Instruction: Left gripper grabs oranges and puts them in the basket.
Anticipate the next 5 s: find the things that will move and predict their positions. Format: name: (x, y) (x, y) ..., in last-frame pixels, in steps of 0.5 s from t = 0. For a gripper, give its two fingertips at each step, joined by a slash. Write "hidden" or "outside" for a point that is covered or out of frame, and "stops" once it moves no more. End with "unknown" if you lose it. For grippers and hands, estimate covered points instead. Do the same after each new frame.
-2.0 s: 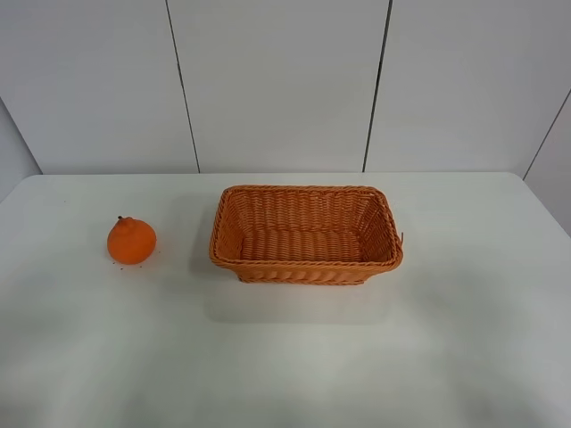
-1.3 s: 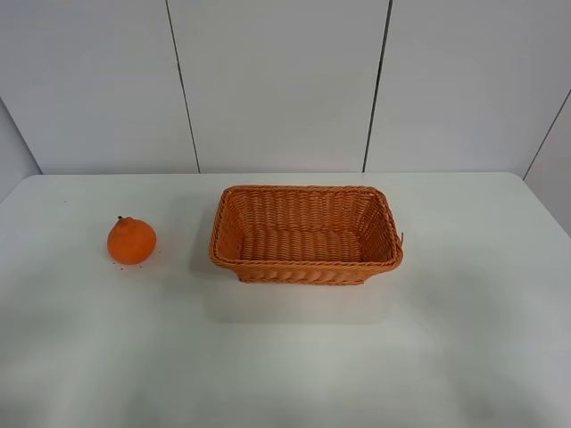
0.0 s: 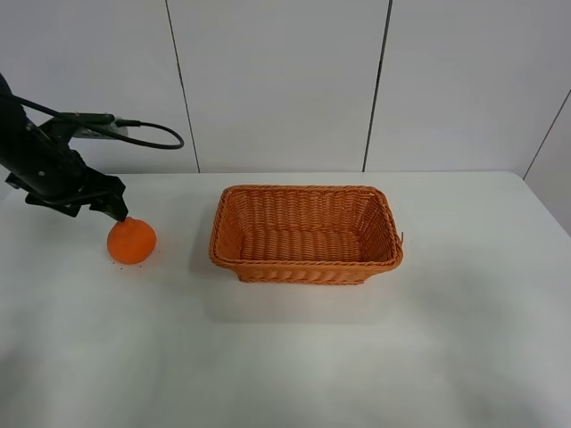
orange with knobby top: (131, 241) (131, 241) (132, 242) (131, 244) (125, 235) (117, 211) (156, 187) (239, 181) (287, 213) (302, 230) (302, 234)
black robot gripper: (74, 216)/(121, 220) (94, 221)/(138, 226) (107, 228)/(148, 235) (114, 235)/(144, 241) (117, 225)/(130, 231) (108, 200)/(122, 207) (146, 176)/(160, 183) (232, 171)/(244, 178) (281, 202)/(292, 209) (297, 220)/(306, 227) (299, 225)/(309, 232)

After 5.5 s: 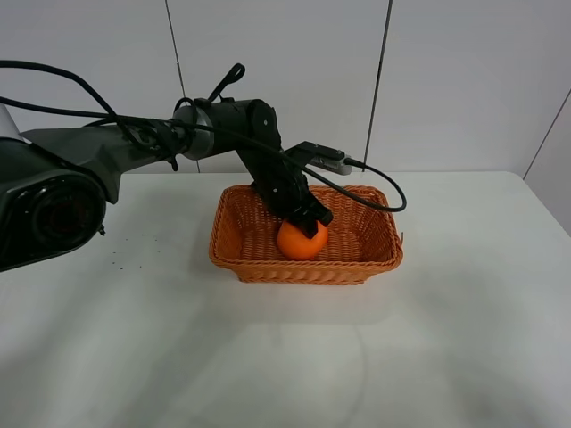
black robot gripper: (301, 230)/(311, 237) (296, 215)/(320, 228) (290, 200)/(329, 219) (252, 162)/(293, 183) (151, 113)/(198, 128) (61, 100)/(114, 107) (18, 98)/(77, 102) (0, 94)/(50, 97) outside outside outside

